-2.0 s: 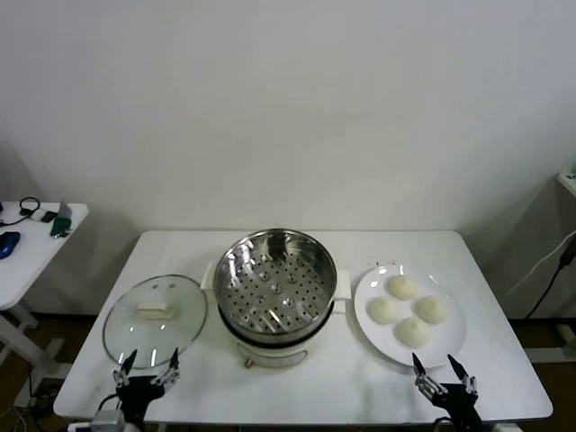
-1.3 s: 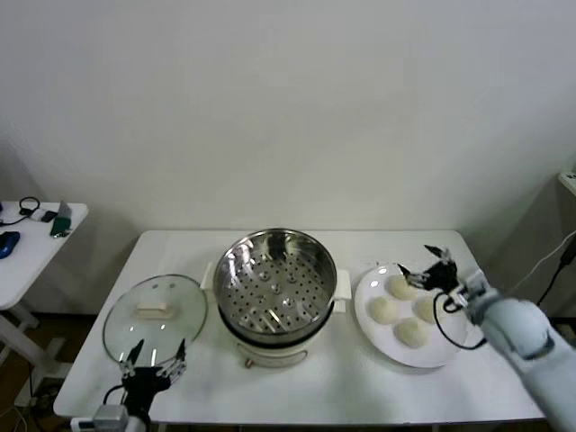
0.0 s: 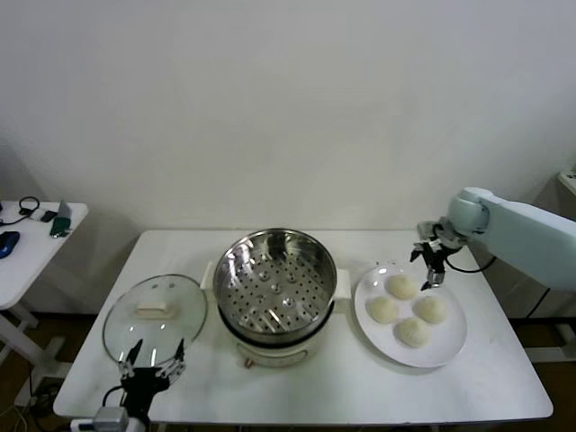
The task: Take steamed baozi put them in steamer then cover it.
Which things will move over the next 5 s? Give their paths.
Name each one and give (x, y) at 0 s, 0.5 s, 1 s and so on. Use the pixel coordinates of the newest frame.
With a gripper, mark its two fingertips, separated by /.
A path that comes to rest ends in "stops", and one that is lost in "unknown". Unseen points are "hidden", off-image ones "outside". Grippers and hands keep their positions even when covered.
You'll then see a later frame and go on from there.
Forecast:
white baozi: (402, 287) (402, 287) (391, 267) (379, 241) (366, 215) (308, 235) (281, 256) (278, 265) stops
robot's right gripper: (412, 265)/(421, 293) (405, 272)/(413, 299) (405, 275)/(411, 298) (395, 256)/(404, 280) (341, 195)/(363, 216) (280, 231)/(309, 241) (268, 257)/(296, 263) (264, 252)/(297, 260) (338, 210)/(366, 233) (394, 266)/(406, 298) (392, 291)/(398, 322)

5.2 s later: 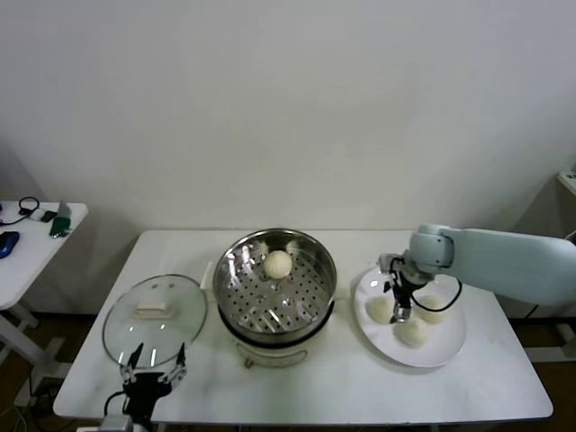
white baozi: (383, 310) (381, 309) (381, 292) (358, 245) (294, 237) (256, 269) (245, 289) stops
robot's right gripper: (388, 294)/(394, 325) (386, 295)/(391, 324) (384, 286)/(387, 312) (354, 214)/(358, 242) (280, 229)/(286, 259) (254, 264)/(260, 293) (249, 273)/(255, 305) (276, 245)/(285, 278) (376, 245)/(388, 279) (414, 293)/(424, 329) (414, 315)/(423, 349)

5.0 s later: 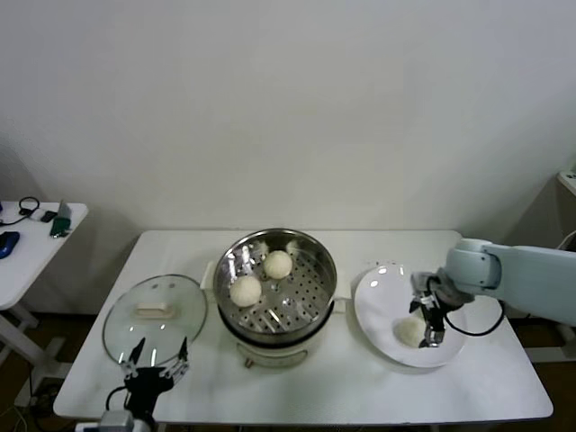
white baozi: (412, 332) (412, 332) (387, 298) (362, 264) (337, 230) (310, 267) (283, 303) (273, 318) stops
robot's right gripper: (414, 315)/(423, 349) (417, 317)/(423, 350) (414, 318)/(419, 347) (400, 278)/(410, 305) (315, 226)/(339, 250) (276, 287)/(308, 298) (265, 315)/(297, 322) (257, 307)/(294, 316) (315, 247)/(347, 270) (418, 250)/(435, 282) (444, 280)/(456, 311)

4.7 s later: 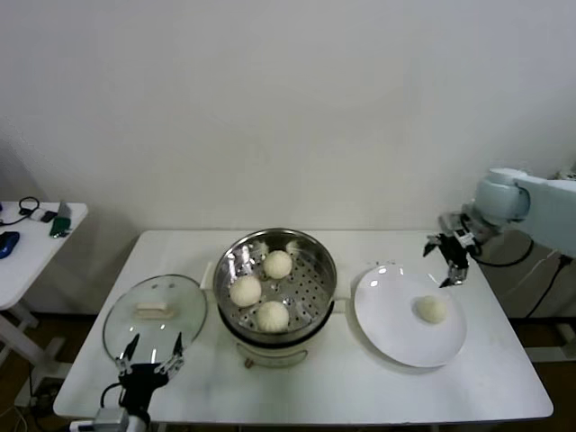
white baozi: (432, 310) (432, 310) (432, 310) (432, 308) (429, 290) (361, 255) (314, 250) (305, 276) (304, 284) stops
robot's left gripper: (140, 332)/(181, 331) (139, 338)/(180, 336) (141, 339)/(182, 337) (143, 339)/(184, 337) (143, 336)/(184, 334) (140, 331)/(181, 329) (137, 330)/(178, 327) (137, 331)/(178, 328) (137, 331)/(178, 329) (140, 328)/(181, 326) (139, 321)/(181, 319)
robot's right gripper: (434, 261)/(448, 293) (444, 290)/(455, 320) (437, 295)/(447, 325) (433, 295)/(442, 323) (427, 276)/(436, 299) (356, 212)/(364, 238) (309, 245)/(322, 271) (305, 270)/(319, 295) (304, 270)/(321, 299) (301, 225)/(312, 258) (318, 152)/(303, 184)

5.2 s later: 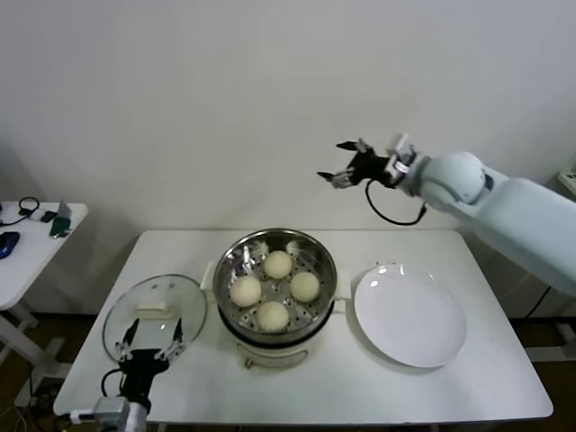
glass lid with white handle: (155, 321) (155, 321) (155, 321) (155, 321) (155, 321) (155, 321) (155, 321) (155, 321) (151, 323) (157, 298) (165, 271)
robot's left gripper: (140, 317)/(181, 316) (130, 306)/(173, 307) (109, 306)/(154, 312) (100, 302)/(132, 317) (118, 305)/(135, 322) (128, 295)/(142, 313) (138, 287)/(150, 305) (145, 287)/(152, 299) (148, 295)/(149, 297) (127, 275)/(128, 277) (119, 231)/(121, 233)
robot's right gripper: (346, 150)/(324, 177) (410, 183)/(380, 198) (433, 264)/(400, 273) (435, 322)/(401, 326) (434, 348)/(399, 349) (439, 359)/(403, 358) (445, 364)/(407, 362) (444, 363)/(407, 361) (445, 363)/(407, 361) (448, 369)/(410, 366) (447, 373)/(408, 371)

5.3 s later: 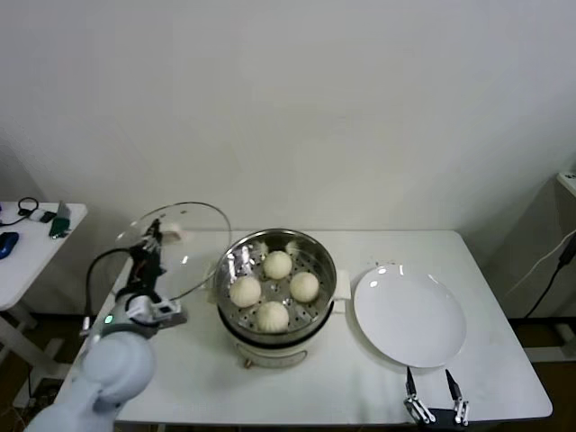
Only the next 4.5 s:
glass lid with white handle: (170, 253) (238, 259) (275, 266) (279, 280) (276, 281) stops
robot's left gripper: (155, 218)/(157, 220) (229, 223)/(230, 225) (268, 229)/(269, 231) (278, 243)/(279, 245) (273, 247)/(274, 250) (271, 247)/(272, 249) (272, 241)/(274, 253) (260, 238)/(269, 264) (240, 246)/(266, 273) (161, 284)/(202, 295)
robot's right gripper: (442, 371)/(403, 368) (444, 368)/(406, 364) (449, 370)/(411, 365) (454, 371)/(416, 366) (455, 371)/(417, 366) (454, 373)/(416, 368) (454, 373)/(416, 369) (453, 375)/(415, 370) (450, 368)/(412, 363) (441, 352)/(404, 350)

